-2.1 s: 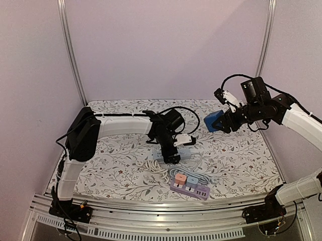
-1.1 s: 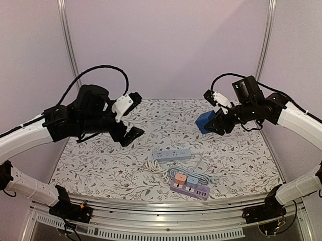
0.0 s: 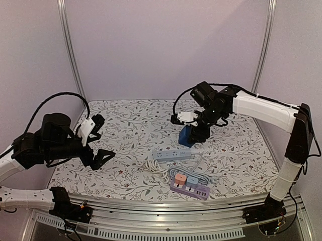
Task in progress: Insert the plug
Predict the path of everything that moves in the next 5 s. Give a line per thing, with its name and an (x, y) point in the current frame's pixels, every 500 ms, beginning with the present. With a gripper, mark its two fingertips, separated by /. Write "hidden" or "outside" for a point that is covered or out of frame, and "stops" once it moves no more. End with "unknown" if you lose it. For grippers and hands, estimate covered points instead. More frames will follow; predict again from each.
dark blue cube plug: (187, 137) (183, 143) (180, 148) (178, 148) (178, 148) (177, 148) (177, 148) (176, 148) (175, 148) stops
robot's right gripper: (189, 142)/(190, 130) (185, 150)/(185, 138) (180, 152)/(181, 141) (179, 153)/(180, 142) (179, 153)/(180, 141) (179, 153)/(179, 141) (178, 154)/(178, 142) (177, 154)/(178, 142) (176, 154)/(176, 143) (175, 156)/(175, 144) (166, 158)/(167, 141)

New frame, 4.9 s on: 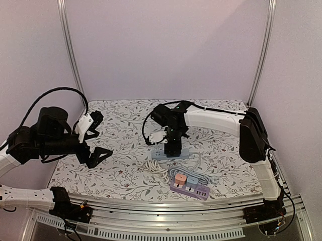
robot's left gripper: (99, 134)/(112, 153) (98, 134)/(111, 152) (97, 132)/(111, 150) (97, 131)/(111, 149) (98, 131)/(112, 148) (98, 132)/(112, 149) (99, 132)/(113, 148) (95, 131)/(110, 145) stops
robot's right gripper: (170, 156)/(170, 142) (161, 157)/(162, 139) (150, 139)/(154, 121) (155, 131)/(163, 124) (167, 144)/(175, 140) (171, 147)/(178, 145) (170, 148)/(177, 145) (170, 147)/(176, 144) (163, 127)/(176, 122) (161, 99)/(183, 96) (186, 86)/(204, 97)

